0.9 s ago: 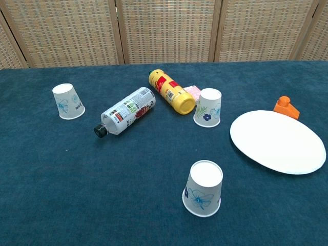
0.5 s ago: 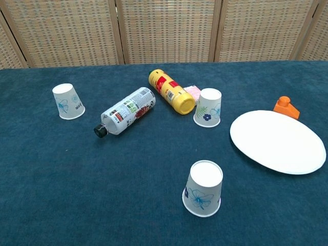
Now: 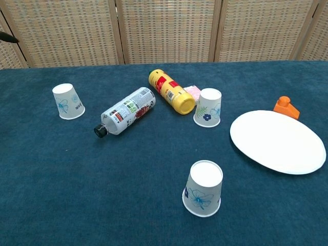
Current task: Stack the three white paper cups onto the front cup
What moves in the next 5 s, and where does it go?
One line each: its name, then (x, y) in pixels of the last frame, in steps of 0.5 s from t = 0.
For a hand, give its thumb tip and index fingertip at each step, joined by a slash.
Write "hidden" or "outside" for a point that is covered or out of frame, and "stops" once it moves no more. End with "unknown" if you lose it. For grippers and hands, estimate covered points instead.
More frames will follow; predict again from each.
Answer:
white paper cup with light blue flowers: (69, 102) (69, 102) (69, 102) (69, 100) (79, 90) (123, 94) (179, 151) (198, 154) (201, 165) (204, 177) (204, 181)
left robot hand: (0, 84)/(18, 42) (44, 92)/(69, 52) (57, 98)/(74, 73) (63, 99)/(71, 83) (70, 91)/(82, 72) (104, 95)/(130, 67) (161, 152)/(194, 127) (183, 155)/(215, 135) (178, 156)/(216, 131) (152, 114)/(207, 59) outside

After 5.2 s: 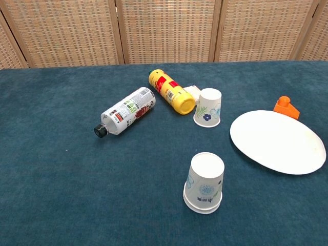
white paper cup with green fern and dark blue flower: (208, 108) (208, 108) (208, 108) (208, 108) (205, 103) (211, 91) (230, 116) (221, 140) (215, 148) (213, 156) (206, 179)
right robot hand: outside (234, 87)/(207, 56) (210, 109)/(189, 85) (207, 105)/(197, 91) (203, 99)/(196, 87) (213, 86)/(203, 72) (239, 112)/(217, 94) (230, 138)/(205, 118) (223, 148)/(199, 128) (224, 154)/(191, 127) (255, 148)/(186, 89)

